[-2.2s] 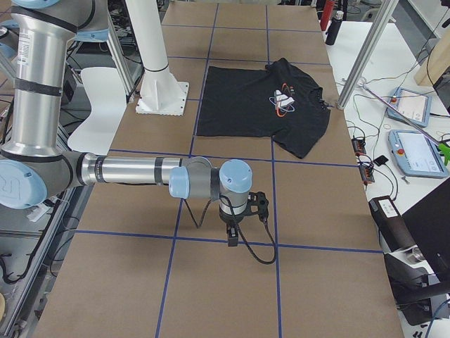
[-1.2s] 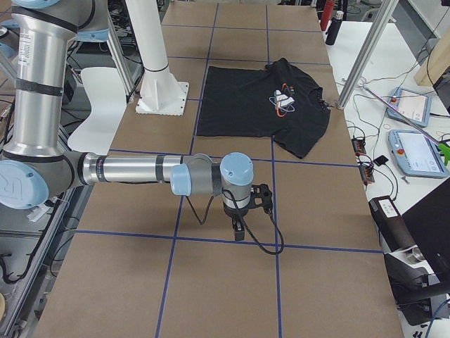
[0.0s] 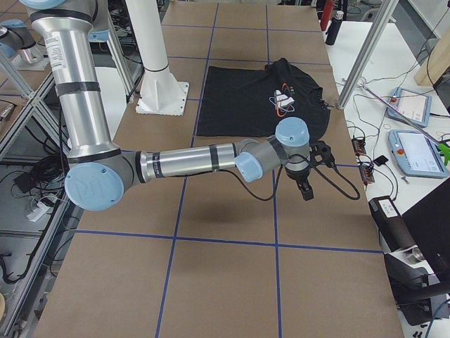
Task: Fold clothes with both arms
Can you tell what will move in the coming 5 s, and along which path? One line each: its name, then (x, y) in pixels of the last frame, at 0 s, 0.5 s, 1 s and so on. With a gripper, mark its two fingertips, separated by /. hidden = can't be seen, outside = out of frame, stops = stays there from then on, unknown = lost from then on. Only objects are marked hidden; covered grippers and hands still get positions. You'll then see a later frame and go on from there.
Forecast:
robot's left gripper: outside (291, 4)/(283, 10) stops
robot's right gripper: (296, 176)/(306, 197) (303, 142)/(309, 159) (304, 139)/(308, 155) (300, 145)/(303, 160) (299, 149)/(302, 162) (301, 151)/(303, 160) (302, 156)/(302, 156) (303, 147)/(303, 147) (306, 125)/(306, 125) (298, 109)/(298, 110) (295, 107)/(295, 107)

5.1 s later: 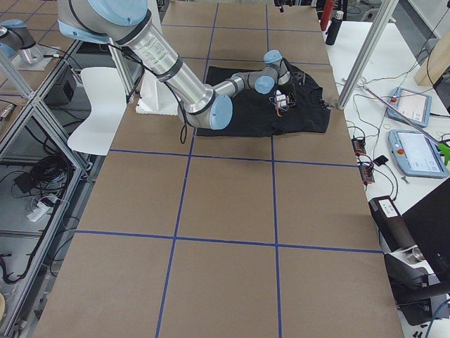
robot's left gripper: (290, 7)/(282, 12) (289, 9)/(281, 15) (290, 20)/(284, 26) (290, 38)/(286, 45) (287, 54)/(285, 59) (285, 57)/(284, 61) (284, 57)/(283, 61) (284, 59)/(284, 60) (284, 59)/(284, 59) (294, 59)/(294, 60) (300, 63)/(300, 63)
robot's right gripper: (295, 107)/(295, 107) (297, 104)/(296, 108) (300, 96)/(299, 107) (301, 109)/(304, 122) (300, 118)/(304, 132) stops

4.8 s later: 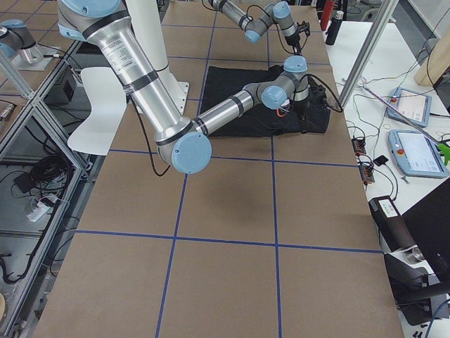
robot's left gripper: (300, 60)/(300, 60) (296, 72)/(296, 72) (296, 78)/(297, 78) (297, 75)/(298, 80) (285, 60)/(285, 70) (268, 48)/(266, 55) (254, 43)/(250, 50) (235, 54)/(232, 59) (219, 61)/(217, 67) (213, 65)/(212, 69) (212, 65)/(211, 69)
robot's right gripper: (299, 119)/(304, 133) (299, 118)/(303, 132) (299, 118)/(303, 132) (298, 118)/(302, 132) (298, 118)/(302, 132) (289, 113)/(291, 128) (256, 111)/(256, 126) (230, 111)/(228, 126) stops

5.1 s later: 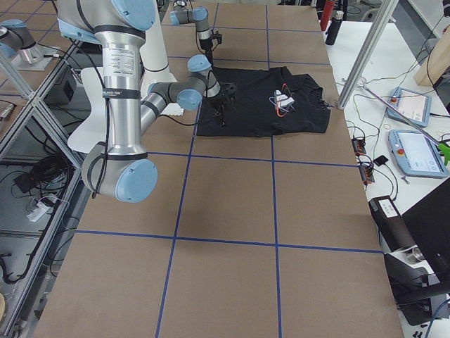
robot's right gripper: (227, 111)/(225, 126) (227, 111)/(225, 126) (227, 111)/(225, 126) (222, 114)/(220, 129) (211, 121)/(207, 135) (204, 126)/(201, 139) (199, 130)/(197, 138) (197, 131)/(195, 138) stops

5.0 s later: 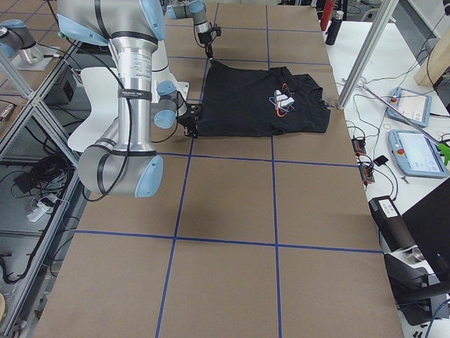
black printed t-shirt: (260, 102) (260, 102) (259, 100) (255, 99) (249, 99) (248, 99) (259, 99) (263, 99) (267, 100) stops
robot's left gripper: (212, 63)/(212, 64) (212, 63)/(212, 63) (209, 56)/(209, 56) (199, 42)/(199, 42) (197, 38)/(197, 38) (223, 49)/(223, 49) (256, 45)/(256, 45) (273, 39)/(273, 39) (286, 47)/(286, 47) (291, 56)/(291, 56) (290, 56)/(290, 59)
robot's right gripper: (197, 133)/(196, 137) (199, 132)/(199, 133) (202, 123)/(202, 123) (177, 105)/(177, 105) (178, 97)/(178, 97) (211, 104)/(211, 104) (246, 110)/(246, 111) (269, 106)/(269, 106) (283, 109)/(283, 109) (288, 120)/(288, 120) (290, 124)/(290, 124)

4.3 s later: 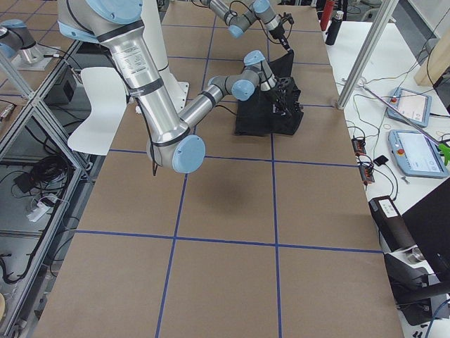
black printed t-shirt: (269, 101) (269, 102) (269, 103) (269, 105) (269, 105) (269, 105) (269, 105) (269, 104) (268, 102) (271, 97) (280, 93)
robot's left gripper: (290, 53)/(290, 53) (290, 57)/(290, 58) (287, 53)/(286, 59) (273, 48)/(269, 54) (256, 58)/(253, 62) (250, 65)/(248, 69) (247, 69)/(245, 72) (246, 71)/(245, 72) (246, 67)/(246, 68) (271, 60)/(271, 60) (303, 56)/(303, 56)
robot's right gripper: (287, 117)/(287, 117) (289, 123)/(289, 123) (293, 118)/(291, 124) (291, 110)/(287, 123) (289, 109)/(286, 122) (288, 108)/(285, 122) (288, 108)/(285, 122) (287, 108)/(284, 121) (286, 107)/(283, 120) (283, 104)/(280, 117) (281, 101)/(278, 115)

